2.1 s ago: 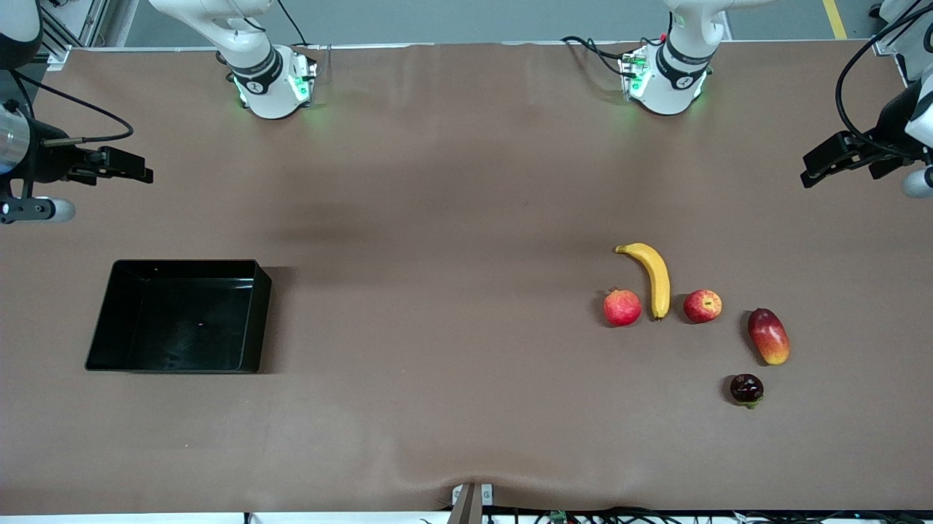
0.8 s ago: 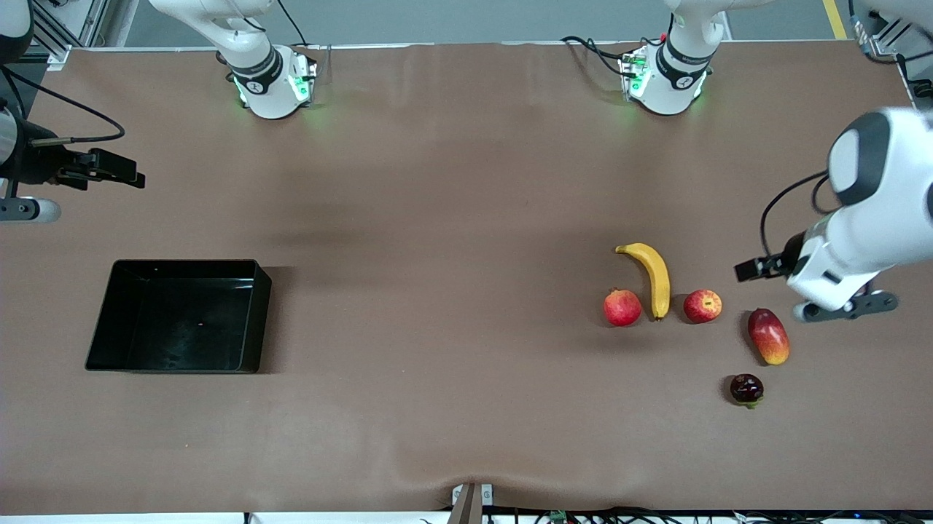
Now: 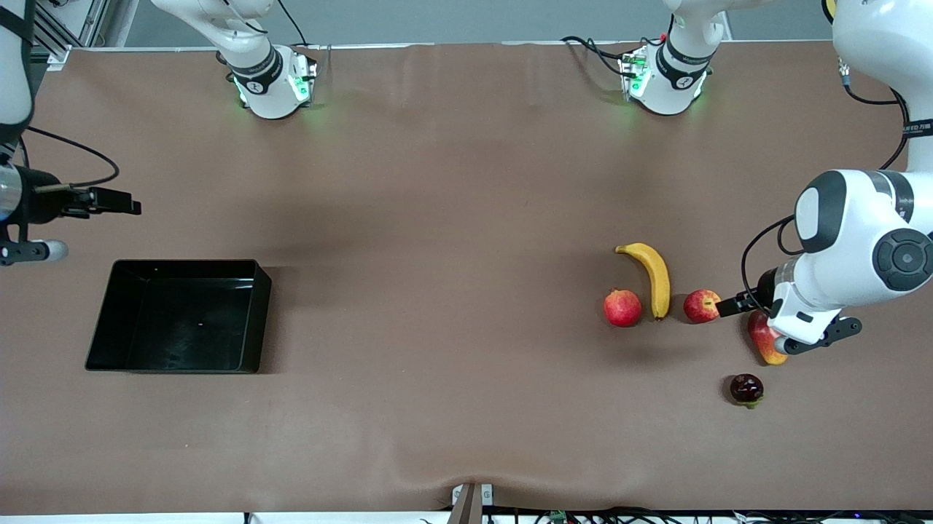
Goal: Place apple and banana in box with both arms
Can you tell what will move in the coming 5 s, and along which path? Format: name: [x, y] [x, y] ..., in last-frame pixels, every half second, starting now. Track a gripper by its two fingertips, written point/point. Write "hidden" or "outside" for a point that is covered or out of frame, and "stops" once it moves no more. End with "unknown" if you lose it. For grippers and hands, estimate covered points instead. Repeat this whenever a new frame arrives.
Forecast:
black box: [179, 316] [179, 316] [179, 316] [179, 316] [179, 316] [178, 316] [180, 312] [224, 302] [309, 297] [443, 289] [485, 268]
red apple: [703, 306] [703, 306] [703, 306] [703, 306] [703, 306] [705, 307] [716, 307] [713, 297] [684, 288] [630, 267] [567, 264]
robot's left gripper: [721, 308]/[763, 293] [721, 311]/[762, 296] [718, 314]/[758, 299] [708, 322]/[746, 308] [690, 317]/[726, 304] [687, 311]/[715, 301] [704, 315]/[735, 305] [700, 299]/[736, 291] [668, 291]/[706, 284] [611, 272]/[647, 262] [551, 269]/[583, 256]
robot's right gripper: [94, 212]/[142, 208] [111, 231]/[156, 228] [121, 255]/[164, 254] [94, 280]/[136, 276] [80, 310]/[119, 304] [99, 320]/[124, 316] [115, 321]/[117, 321] [129, 320]/[131, 320] [234, 306]/[236, 306] [368, 287]/[370, 287] [418, 256]/[420, 257]

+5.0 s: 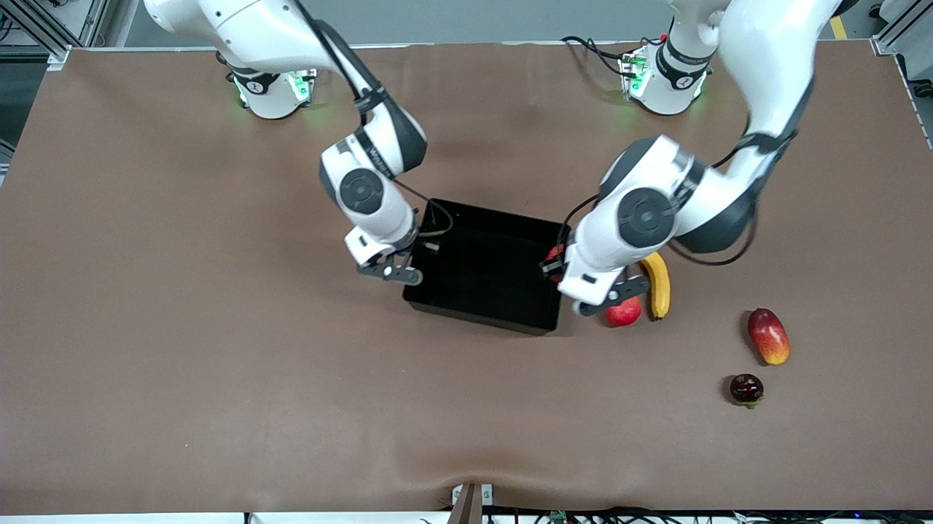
red apple: [561, 263] [546, 261] [530, 258] stops
yellow banana: [650, 277] [650, 277] [650, 277] [650, 277] [650, 277] [650, 277] [648, 277] [652, 276] [631, 258] [537, 255] [487, 265]
robot's left gripper: [545, 271]/[576, 258] [510, 272]/[538, 259] [512, 265]/[542, 251] [543, 285]/[580, 263] [660, 300]/[700, 278] [656, 286]/[686, 277] [639, 275]/[664, 269] [653, 273]/[668, 269] [635, 255]/[654, 251] [527, 249]/[545, 247] [487, 255]/[503, 253]
robot's right gripper: [421, 254]/[424, 254] [389, 244]/[420, 251] [300, 260]/[340, 270] [172, 269]/[212, 273] [131, 224]/[176, 226] [76, 189]/[125, 192] [49, 158]/[104, 160] [77, 155]/[132, 155] [67, 154]/[125, 155] stops

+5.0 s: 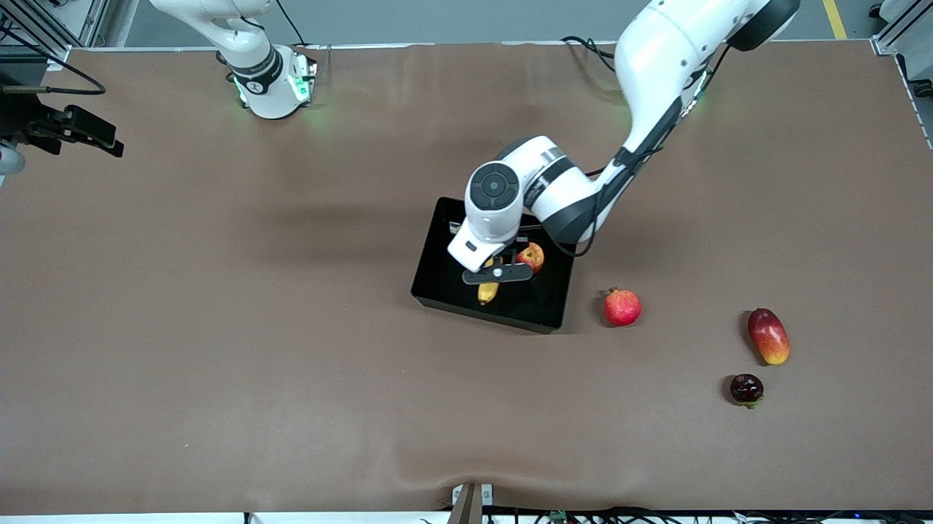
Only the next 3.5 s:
robot's left gripper: [484, 255]/[500, 254] [470, 258]/[485, 258] [481, 286]/[519, 282] [671, 294]/[727, 283] [773, 237]/[839, 231] [805, 181]/[872, 177] [793, 139]/[858, 133] [803, 130]/[870, 123]

